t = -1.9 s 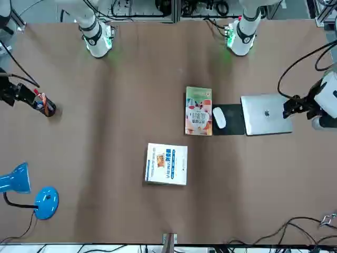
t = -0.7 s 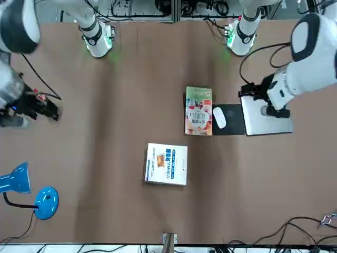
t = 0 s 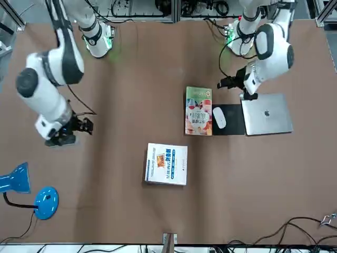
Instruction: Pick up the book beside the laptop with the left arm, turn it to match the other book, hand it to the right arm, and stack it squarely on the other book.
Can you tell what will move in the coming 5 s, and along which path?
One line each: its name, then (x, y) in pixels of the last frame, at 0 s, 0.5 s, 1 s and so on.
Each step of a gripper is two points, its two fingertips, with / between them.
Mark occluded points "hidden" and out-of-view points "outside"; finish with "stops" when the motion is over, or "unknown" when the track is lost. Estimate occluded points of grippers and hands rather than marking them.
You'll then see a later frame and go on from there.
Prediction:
colorful book with green band: (199, 111) (199, 111) (199, 111) (199, 111) (199, 111) (199, 111) (199, 111) (198, 114) (197, 119) (199, 126) (199, 136)
left gripper: (91, 133)/(73, 138) (93, 137)/(75, 141) (88, 138)/(69, 142) (86, 139)/(68, 143) (84, 140)/(65, 144) (83, 141)/(63, 145) (82, 142)/(62, 146) (82, 144)/(62, 147) (83, 143)/(64, 147) (84, 142)/(65, 146) (85, 140)/(66, 145)
right gripper: (218, 86)/(230, 89) (213, 85)/(222, 90) (211, 86)/(219, 91) (206, 93)/(213, 96) (206, 94)/(211, 97) (205, 94)/(209, 97) (204, 94)/(206, 96) (203, 95)/(205, 97) (205, 99)/(207, 101) (208, 102)/(210, 104) (209, 109)/(211, 111)

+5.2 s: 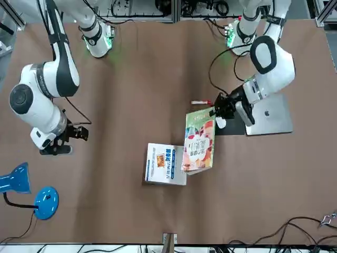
colorful book with green band: (199, 140) (195, 155) (187, 166) (170, 160) (167, 150) (170, 152) (173, 161) (170, 163) (168, 160) (169, 156) (169, 154)
left gripper: (86, 140)/(67, 144) (86, 141)/(66, 146) (85, 143)/(65, 147) (80, 144)/(59, 149) (78, 147)/(56, 151) (83, 150)/(60, 155) (89, 153)/(68, 159) (94, 155)/(72, 164) (102, 155)/(81, 165) (116, 154)/(95, 163) (126, 155)/(105, 162)
right gripper: (210, 113)/(211, 115) (209, 130)/(210, 132) (205, 146)/(206, 148) (190, 147)/(190, 149) (186, 144)/(187, 146) (188, 150)/(189, 153) (191, 162)/(191, 164) (188, 164)/(189, 166) (186, 163)/(186, 165) stops

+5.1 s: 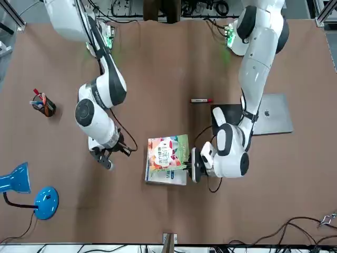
colorful book with green band: (168, 153) (169, 157) (170, 157) (170, 157) (170, 157) (170, 157) (170, 157) (168, 160) stops
left gripper: (128, 155)/(107, 162) (129, 160)/(107, 166) (140, 155)/(118, 161) (160, 155)/(139, 158) (163, 163)/(143, 164) (163, 169)/(143, 168) (163, 172)/(143, 171) (160, 175)/(139, 174) (156, 178)/(136, 176) (159, 176)/(138, 174) (168, 171)/(146, 168)
right gripper: (184, 162)/(184, 165) (185, 160)/(186, 177) (190, 163)/(193, 189) (205, 158)/(213, 183) (224, 144)/(237, 165) (251, 122)/(269, 136) (265, 115)/(287, 119) (271, 109)/(294, 111) (275, 105)/(298, 107) stops

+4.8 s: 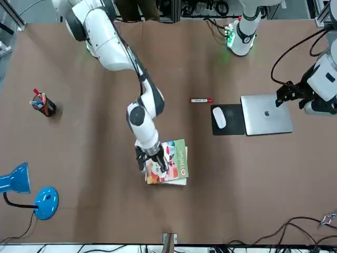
left gripper: (165, 171)/(143, 169) (172, 170)/(150, 167) (179, 170)/(156, 164) (182, 169)/(159, 163) (183, 170)/(159, 164) (182, 172)/(158, 165) (181, 173)/(157, 166) stops

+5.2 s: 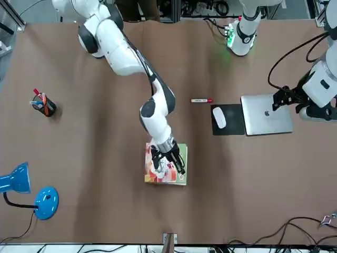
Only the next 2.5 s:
left gripper: (182, 174)/(157, 169) (146, 170)/(117, 169) (109, 165)/(77, 170) (67, 149)/(37, 151) (41, 122)/(14, 122) (31, 111)/(5, 110)

